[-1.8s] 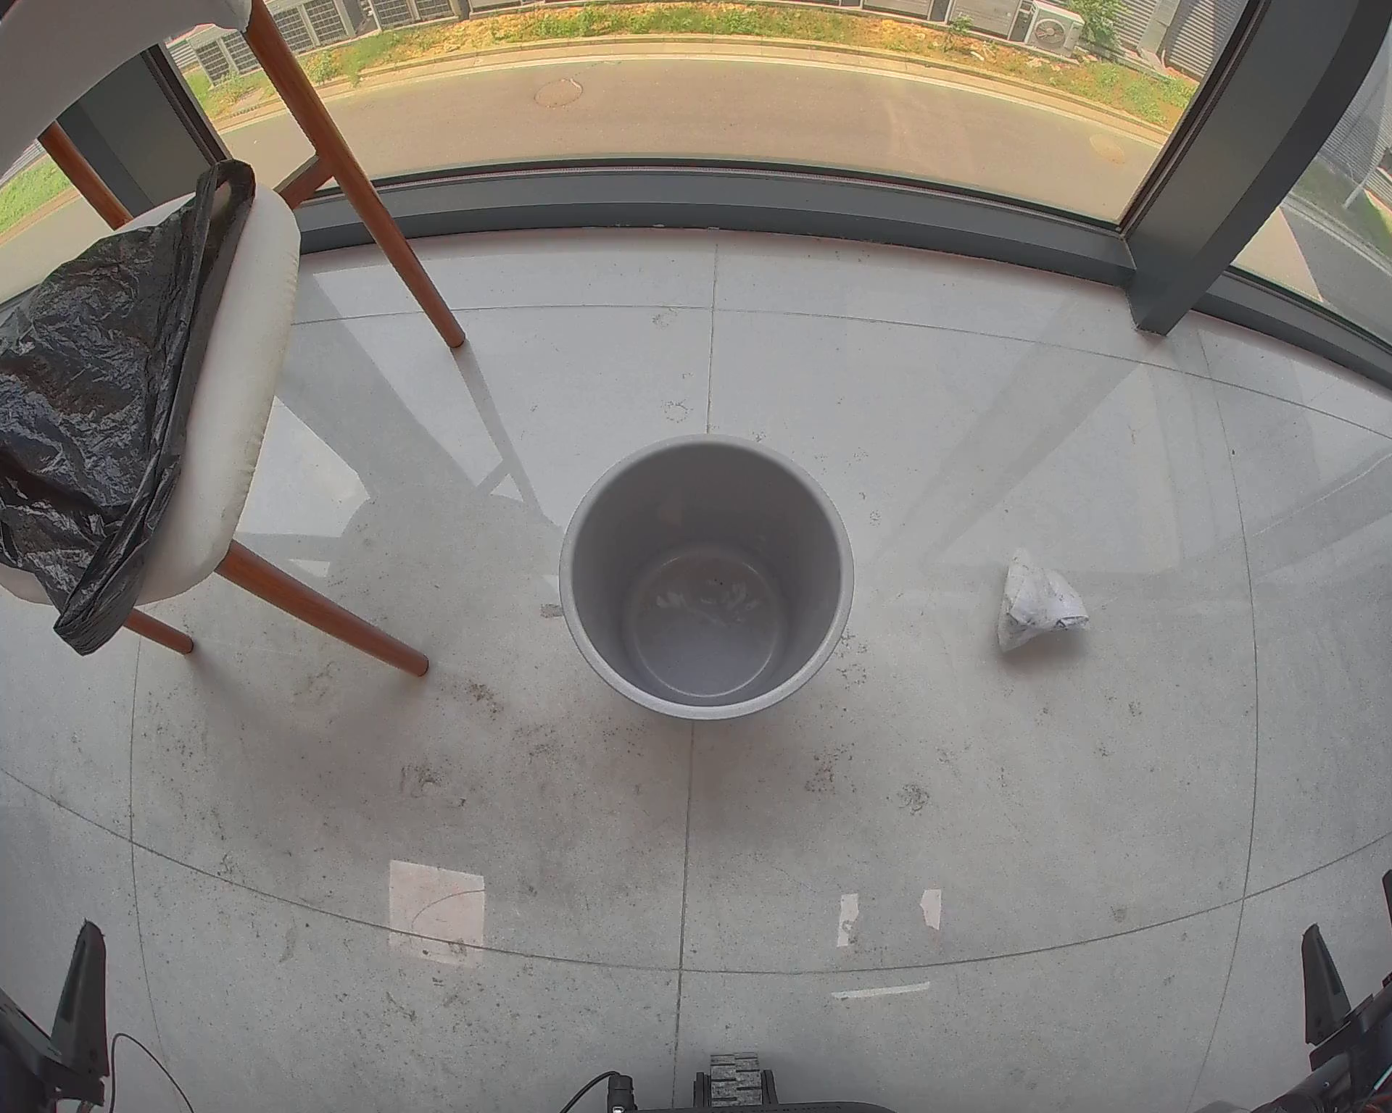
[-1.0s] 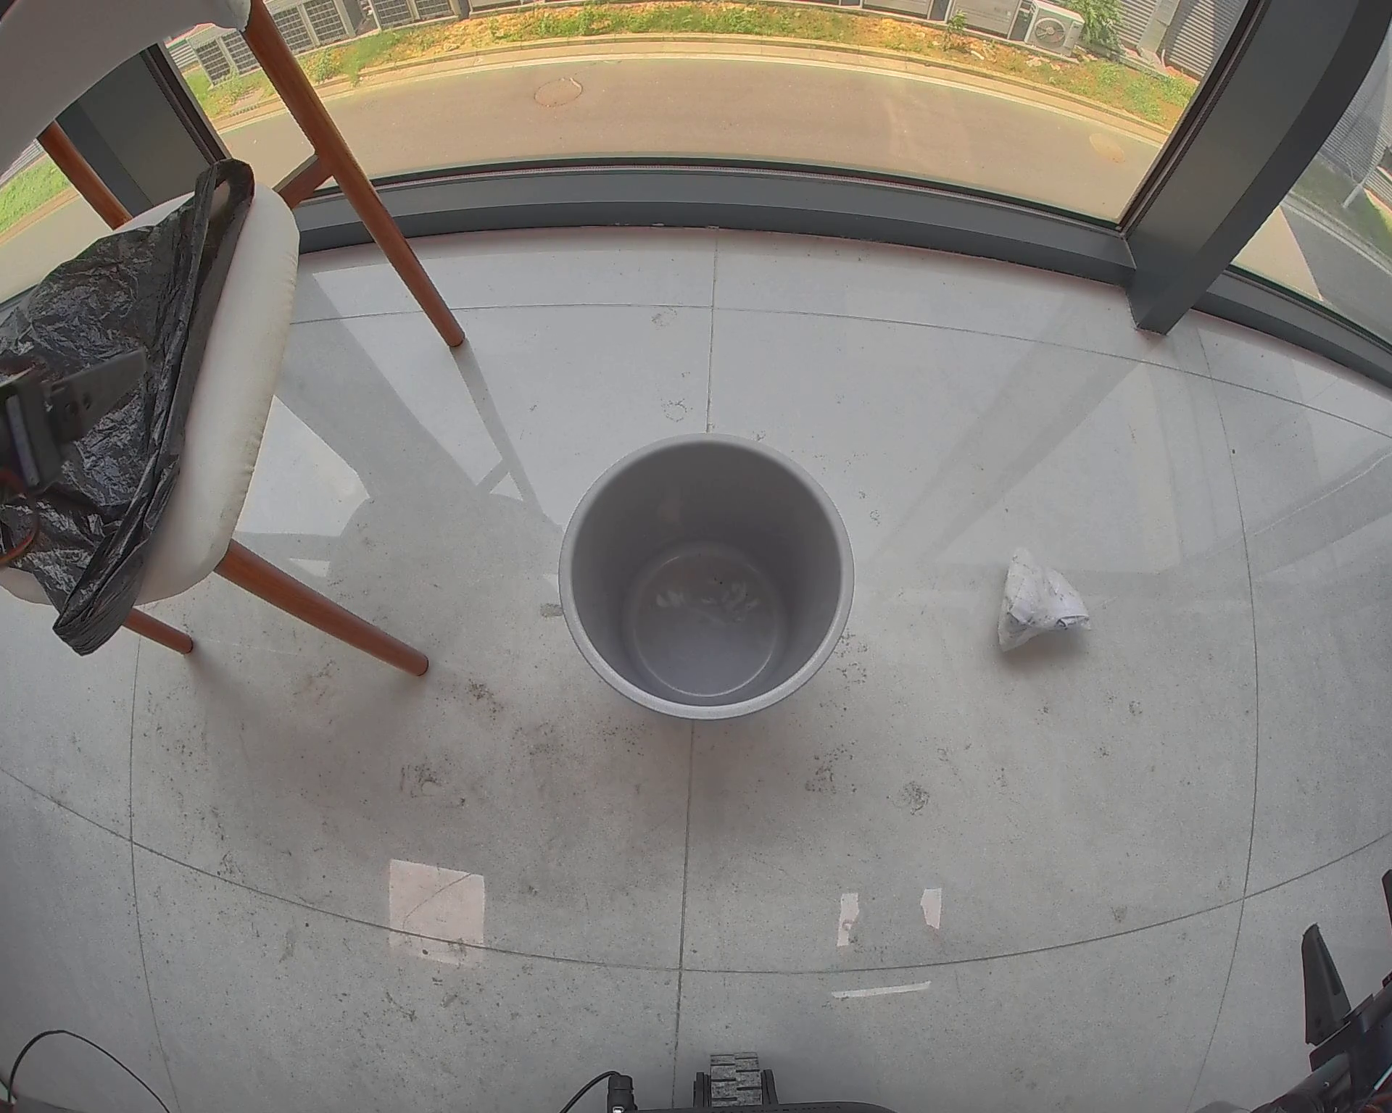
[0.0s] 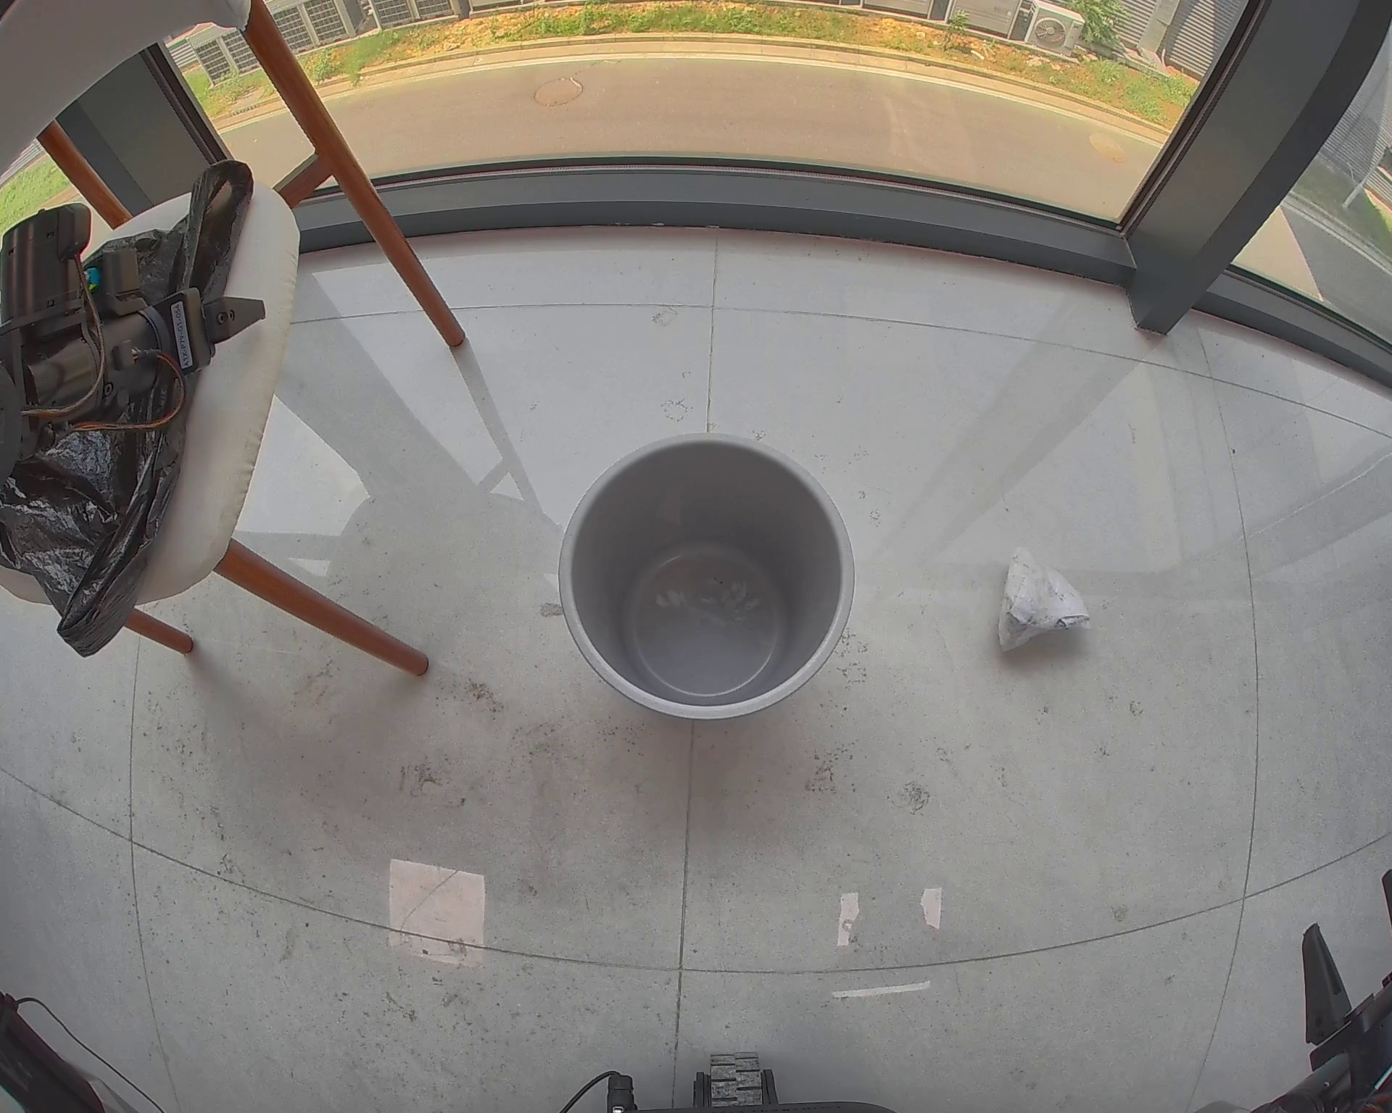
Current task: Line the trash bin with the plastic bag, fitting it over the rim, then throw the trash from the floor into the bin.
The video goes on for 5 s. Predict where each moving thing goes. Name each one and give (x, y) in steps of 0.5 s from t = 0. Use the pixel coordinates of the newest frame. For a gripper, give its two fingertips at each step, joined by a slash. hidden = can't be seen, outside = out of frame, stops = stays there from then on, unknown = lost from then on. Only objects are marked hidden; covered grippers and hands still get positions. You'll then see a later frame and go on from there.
black plastic bag: (104, 404) (109, 411) (124, 413) (129, 410) (134, 407) (135, 406) (135, 406) (135, 407) (136, 411) (142, 417) (150, 417)
robot's left gripper: (172, 352)/(261, 315) (207, 364)/(216, 360) (164, 311)/(168, 304) (180, 302)/(181, 295) (115, 407)/(177, 357) (137, 378)/(209, 340) (170, 386)/(245, 359) (186, 399)/(263, 377) (217, 397)/(226, 394) (204, 363)/(208, 354) (90, 318)/(89, 311)

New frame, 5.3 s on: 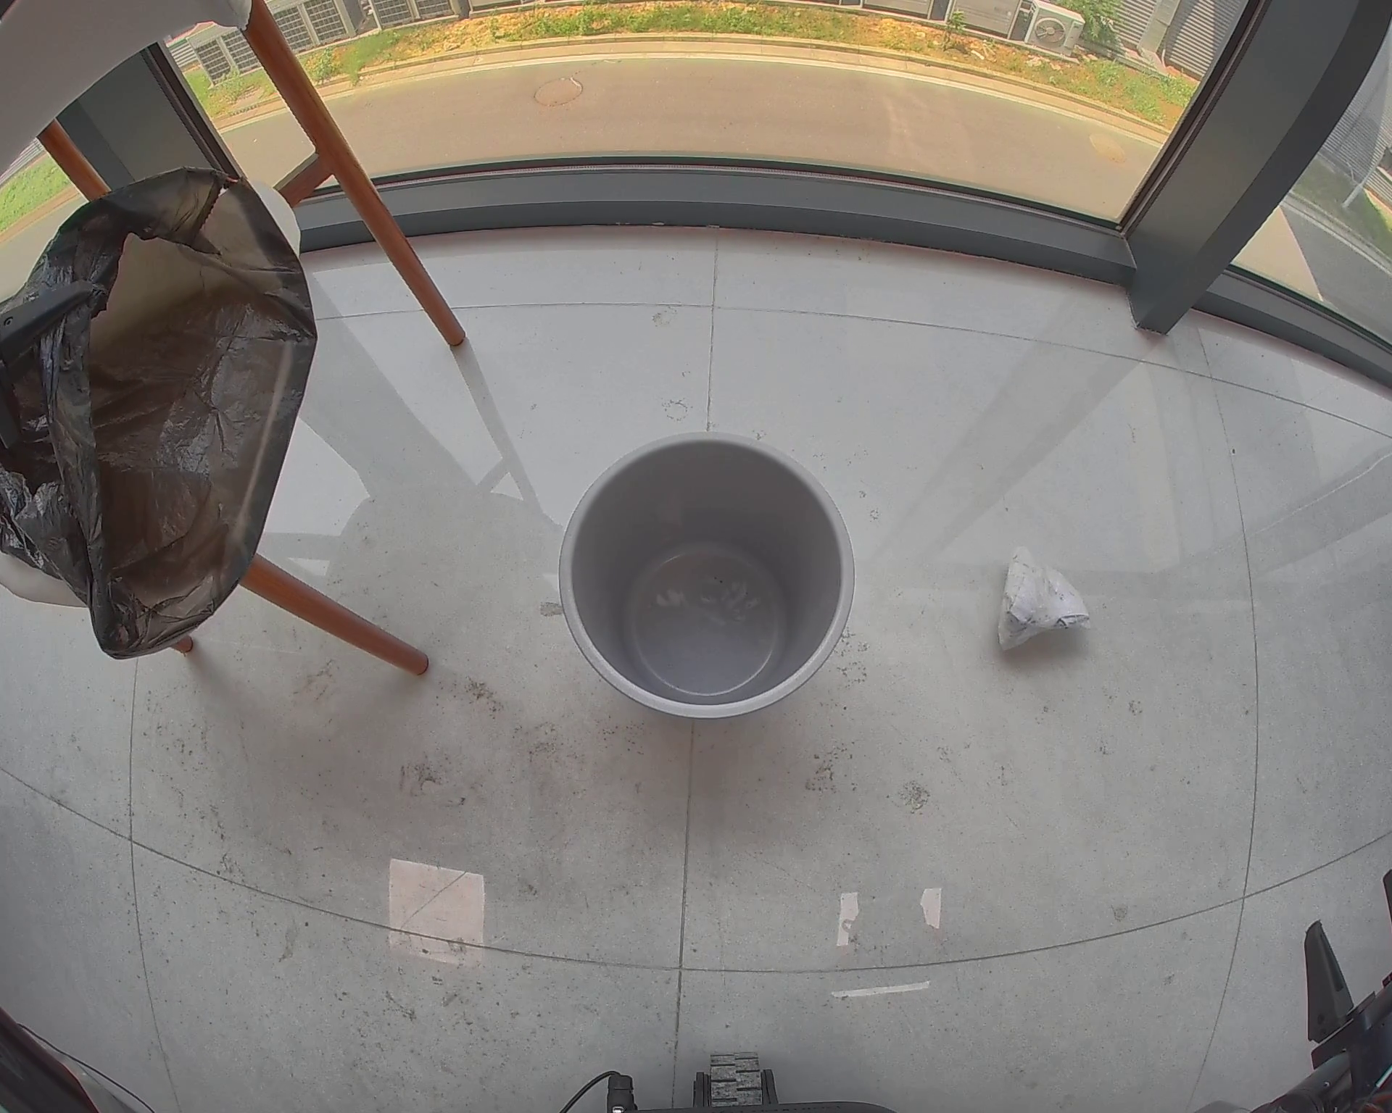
black plastic bag: (152, 409) (259, 386) (429, 360) (507, 353) (582, 401) (629, 419) (668, 426) (709, 434) (753, 444) (796, 469) (840, 498)
robot's left gripper: (85, 293)/(83, 286) (140, 192)/(137, 184) (289, 104)/(282, 93) (411, 69)/(403, 56) (598, 53)/(587, 35) (764, 57)/(752, 36) (784, 45)/(772, 23) (833, 38)/(821, 15) (857, 44)/(845, 20) (866, 166)/(857, 147) (840, 307)/(836, 297)
robot's right gripper: (1314, 925)/(1386, 879) (1314, 925)/(1385, 880) (1314, 926)/(1385, 880) (1367, 856)/outside (1178, 812)/(1191, 780) (1007, 713)/(1034, 707) (930, 706)/(966, 697) (837, 579)/(861, 598) (866, 579)/(867, 580) (922, 599)/(923, 602) (931, 404)/(933, 409)

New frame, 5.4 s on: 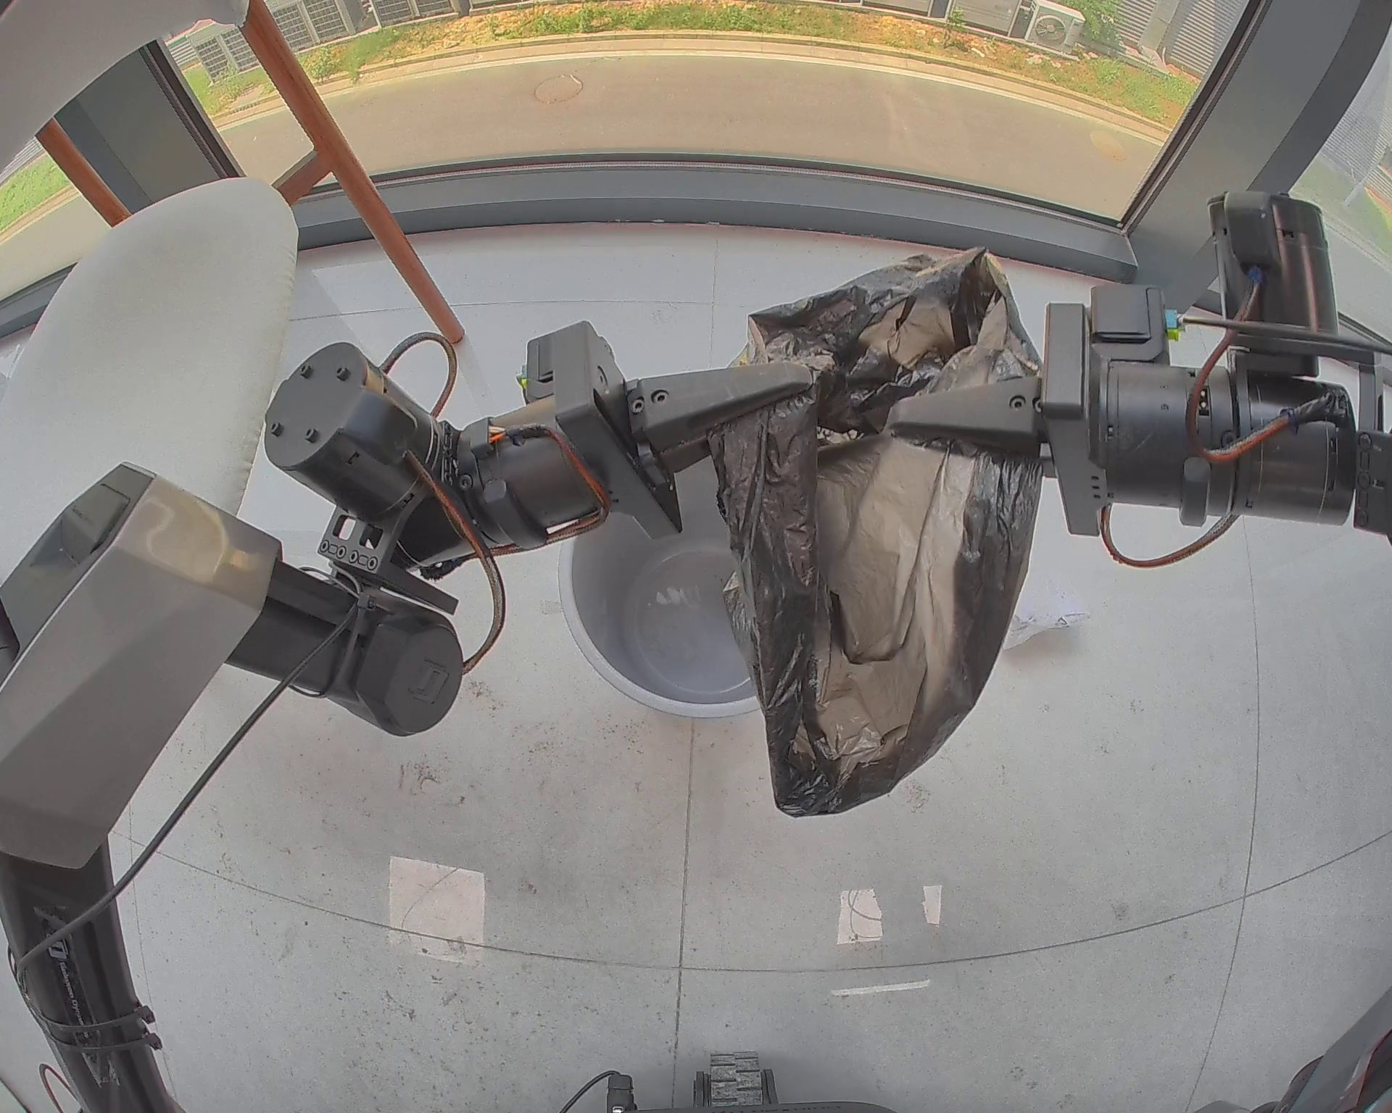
black plastic bag: (874, 522) (829, 587) (759, 722) (746, 643) (761, 589) (757, 611) (744, 640) (749, 665) (757, 668) (754, 682) (749, 686)
crumpled white paper: (1040, 602) (1040, 602) hidden (1040, 602) (1040, 602) (1040, 602) (1041, 649) (1044, 675) stops
robot's left gripper: (802, 382)/(799, 375) (754, 469)/(752, 461) (672, 565)/(669, 556) (684, 492)/(681, 484) (636, 402)/(634, 397) (613, 430)/(612, 425) (582, 459)/(580, 455) (589, 511)/(588, 508) (600, 454)/(600, 450) (607, 503)/(608, 500) (594, 604)/(598, 602)
robot's right gripper: (891, 427)/(894, 432) (833, 561)/(837, 564) (789, 722)/(793, 724) (766, 594)/(770, 597) (845, 541)/(849, 543) (859, 585)/(863, 587) (849, 624)/(852, 626) (884, 683)/(888, 684) stops

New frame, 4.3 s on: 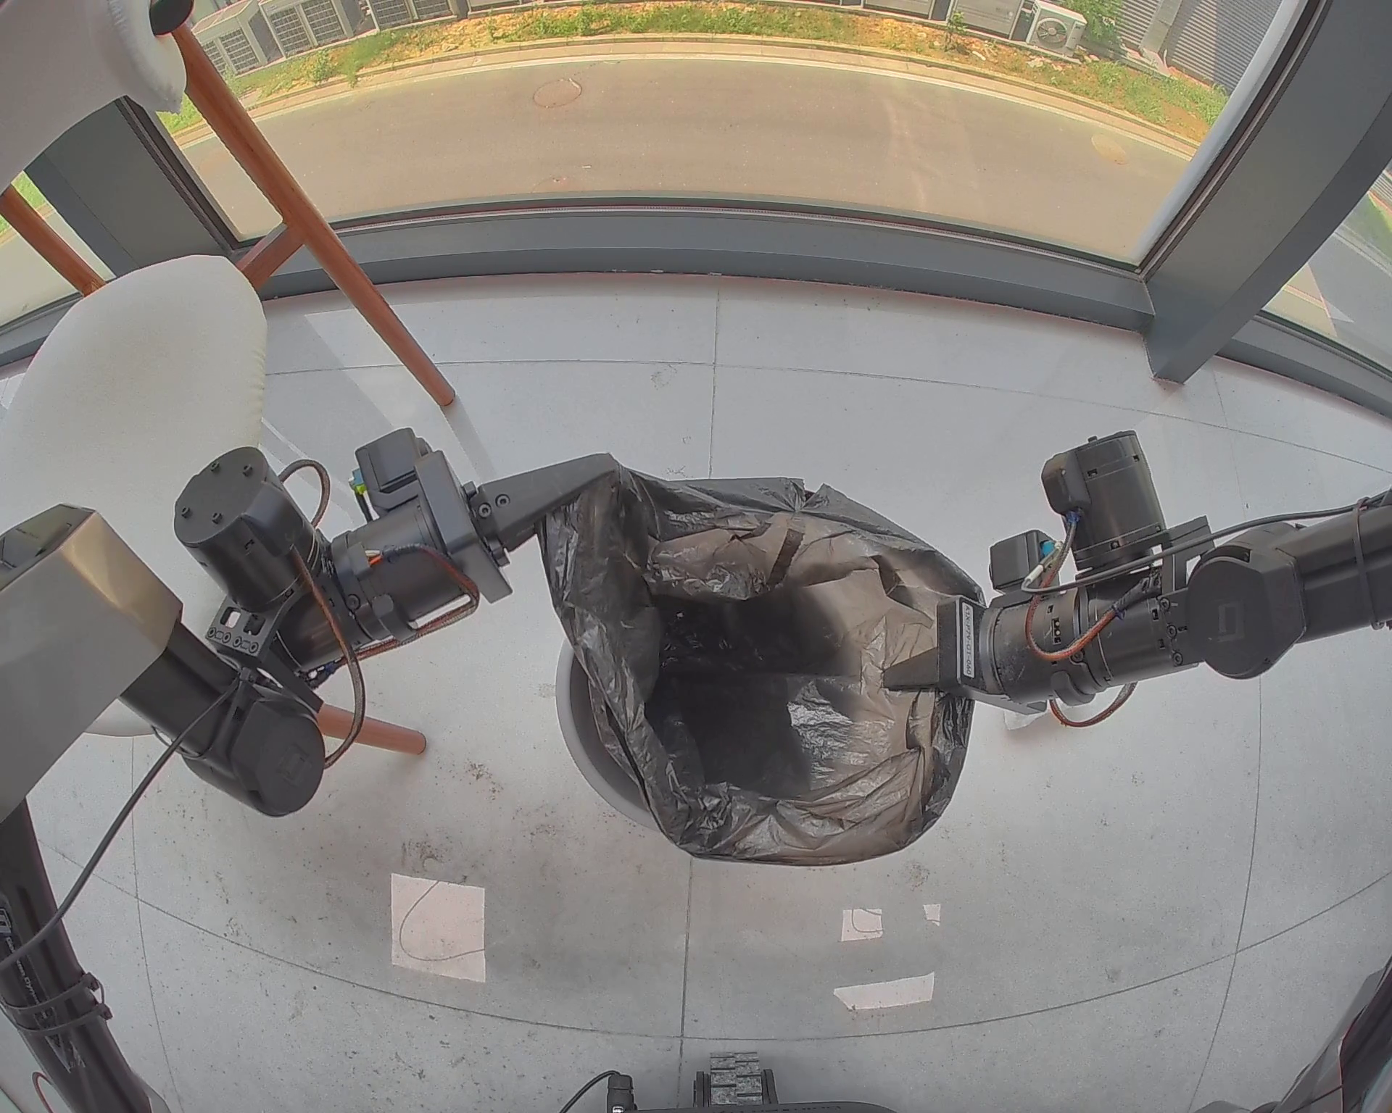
black plastic bag: (757, 665) (750, 707) (746, 654) (755, 628) (724, 657) (694, 685) (698, 693) (698, 693) (701, 695) (706, 697) (722, 702)
robot's left gripper: (606, 468)/(606, 464) (607, 585)/(611, 583) (575, 568)/(581, 568) (623, 536)/(629, 536) (591, 589)/(598, 590) (522, 654)/(530, 657) (456, 739)/(556, 781) (453, 726)/(556, 770) (516, 678)/(630, 729) (488, 620)/(610, 662) (485, 603)/(607, 644)
robot's right gripper: (887, 685)/(891, 686) (889, 686)/(894, 687) (886, 665)/(889, 666) (860, 608)/(916, 628) (883, 705)/(970, 726) (888, 719)/(976, 738) (915, 745)/(1002, 762) (999, 729)/(1077, 754) (1111, 700)/(1176, 728) (1067, 668)/(1132, 691) (1069, 644)/(1131, 666)

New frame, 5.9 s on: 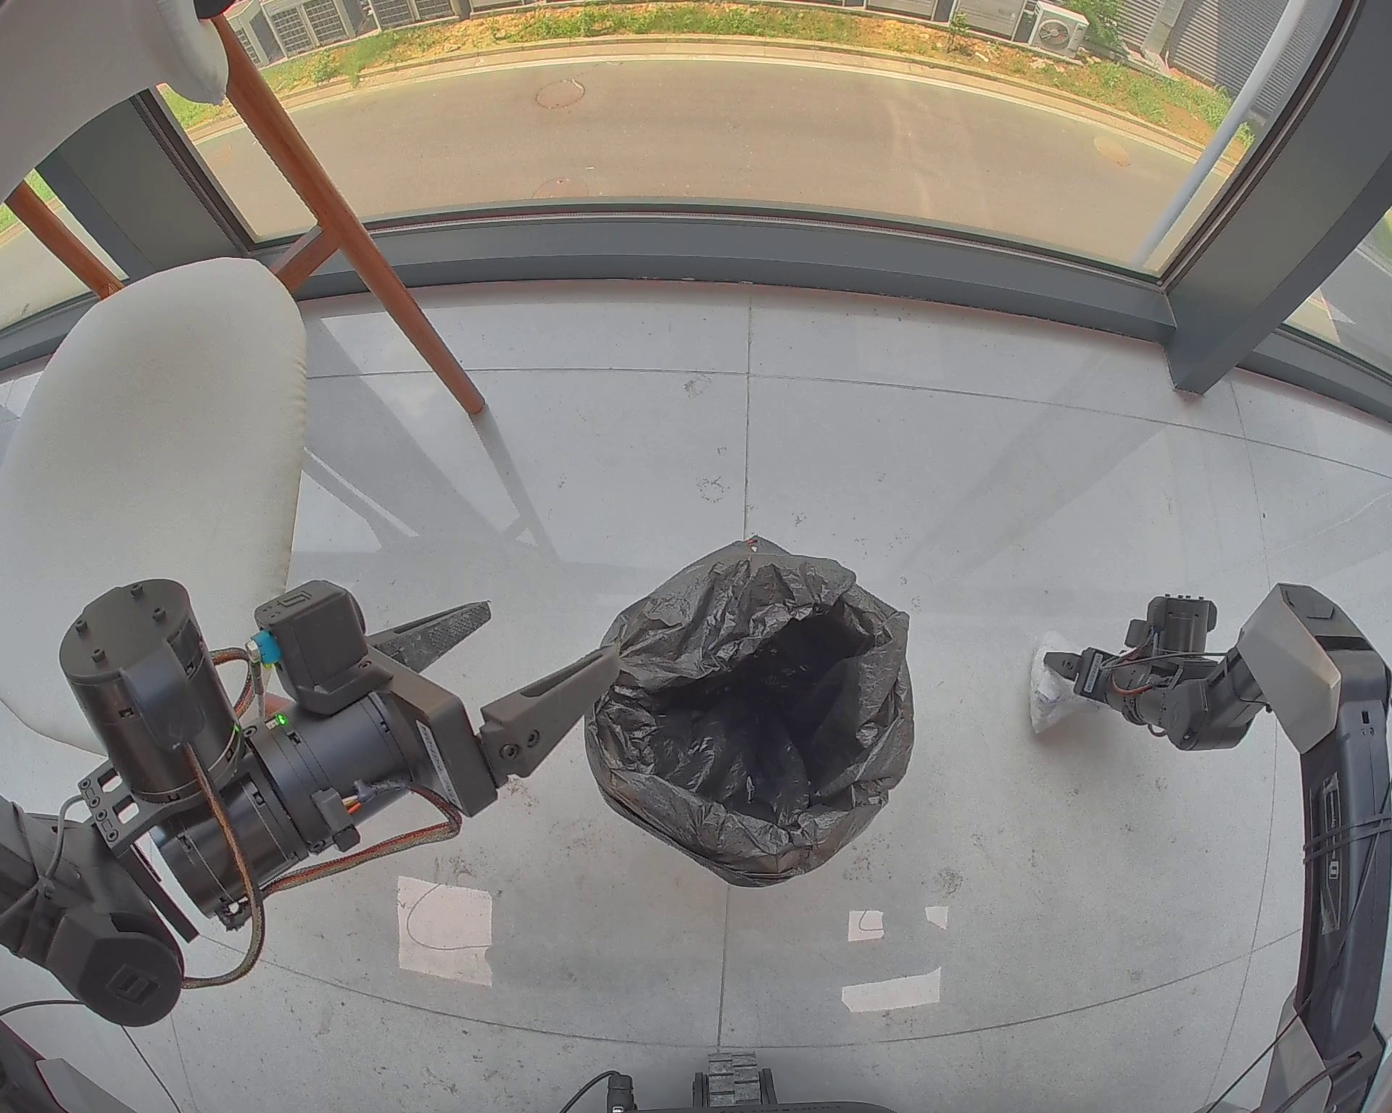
black plastic bag: (750, 711) (750, 711) (750, 711) (750, 711) (750, 716) (751, 748) (753, 794) stops
crumpled white paper: (1066, 687) (1057, 693) (1055, 634) (1029, 539) (1029, 542) (1032, 563) (1037, 595) (1045, 584) (1062, 548) (1060, 564) (976, 764)
robot's left gripper: (487, 615)/(609, 656) (482, 619)/(603, 659) (482, 620)/(603, 660) (482, 614)/(604, 654) (469, 610)/(588, 645) (452, 594)/(568, 627) (457, 598)/(573, 633) (457, 599)/(573, 635) (454, 605)/(570, 641) (450, 597)/(565, 631) (436, 573)/(551, 602)
robot's right gripper: (1052, 666)/(1108, 686) (1060, 687)/(1069, 690) (1096, 625)/(1104, 628) (1128, 601)/(1133, 603) (1063, 564)/(1127, 587) (1051, 587)/(1115, 604) (1042, 601)/(1103, 611) (1038, 595)/(1078, 599) (1062, 574)/(1071, 576) (1069, 514)/(1078, 518) (955, 820)/(961, 814)

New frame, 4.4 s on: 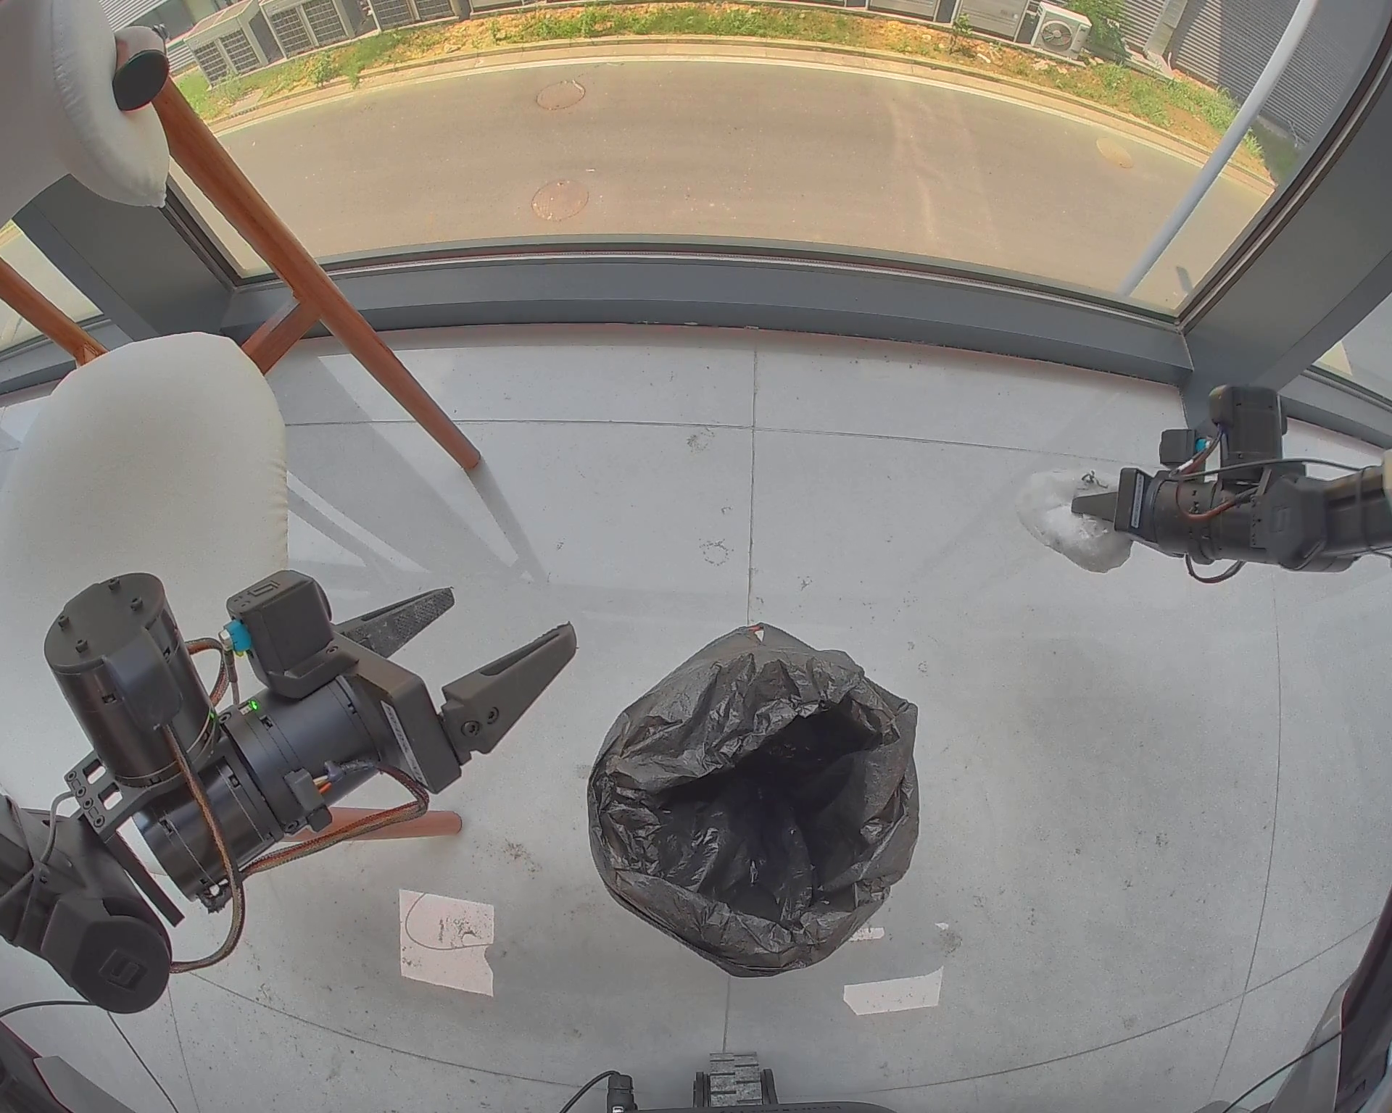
black plastic bag: (755, 798) (755, 798) (755, 798) (756, 800) (755, 784) (786, 741) (824, 691) (924, 686) (979, 678) stops
crumpled white paper: (1077, 520) (992, 743) (913, 848) (796, 812) (770, 790) (795, 754) (827, 713) (912, 706) (959, 700) stops
robot's left gripper: (450, 601)/(565, 635) (440, 579)/(556, 609) (423, 560)/(537, 588) (389, 523)/(498, 539) (327, 463)/(420, 453) (237, 550)/(316, 556) (160, 666)/(232, 682) (125, 849)/(206, 876) (94, 931)/(180, 979) (70, 927)/(163, 971) (78, 937)/(180, 987)
robot's right gripper: (1076, 513)/(1084, 517) (976, 751)/(984, 748) (913, 866)/(933, 833) (944, 738)/(993, 710) (1162, 656)/(1190, 690) (1323, 723)/(1347, 744) (1350, 806)/outside (1313, 905)/(1385, 874) (1297, 934)/(1374, 882) (1313, 926)/(1386, 879) (1316, 923)/(1389, 879)

